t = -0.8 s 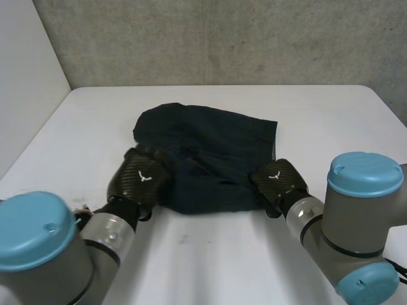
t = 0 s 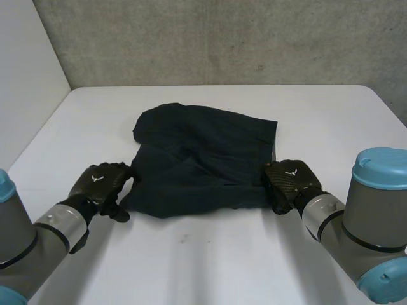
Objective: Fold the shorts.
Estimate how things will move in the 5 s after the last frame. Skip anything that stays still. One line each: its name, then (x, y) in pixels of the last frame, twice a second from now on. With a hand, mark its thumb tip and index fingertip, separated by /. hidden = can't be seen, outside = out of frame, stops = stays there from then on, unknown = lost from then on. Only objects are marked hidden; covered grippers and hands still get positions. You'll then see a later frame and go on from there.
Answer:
dark shorts: (198, 162) (195, 152) (193, 135) (196, 86) (200, 37) (200, 97) (209, 173) (209, 179) (214, 169) (213, 90) (212, 92)
left robot hand: (127, 218)/(138, 179) (112, 184)/(120, 159) (100, 156)/(105, 144) outside outside (144, 176)/(149, 161) (135, 215)/(143, 199) (112, 202)/(122, 186) (134, 150)/(142, 139) (135, 58)/(138, 50) (125, 90)/(129, 79)
right robot hand: (271, 198)/(265, 182) (277, 174)/(271, 157) (282, 154)/(275, 137) outside outside (276, 170)/(269, 157) (289, 200)/(282, 187) (321, 192)/(311, 178) (308, 148)/(299, 135) (295, 62)/(290, 50) (298, 90)/(293, 78)

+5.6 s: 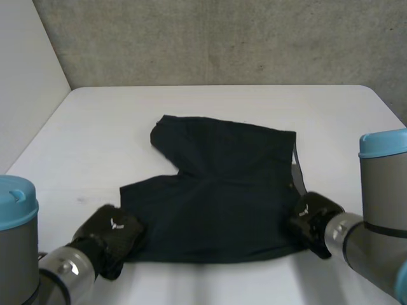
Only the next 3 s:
dark shorts: (214, 200) (211, 215) stops
left robot hand: (134, 250)/(144, 236) (113, 185)/(132, 126) (147, 173)/(156, 140) (151, 153)/(155, 147) (146, 127)/(149, 123) (141, 149)/(145, 138) (137, 171)/(140, 152)
right robot hand: (297, 239)/(287, 226) (299, 244)/(290, 233) (294, 238)/(285, 226) (293, 238)/(284, 226) (292, 239)/(282, 227) (291, 242)/(281, 230) (291, 246)/(281, 233)

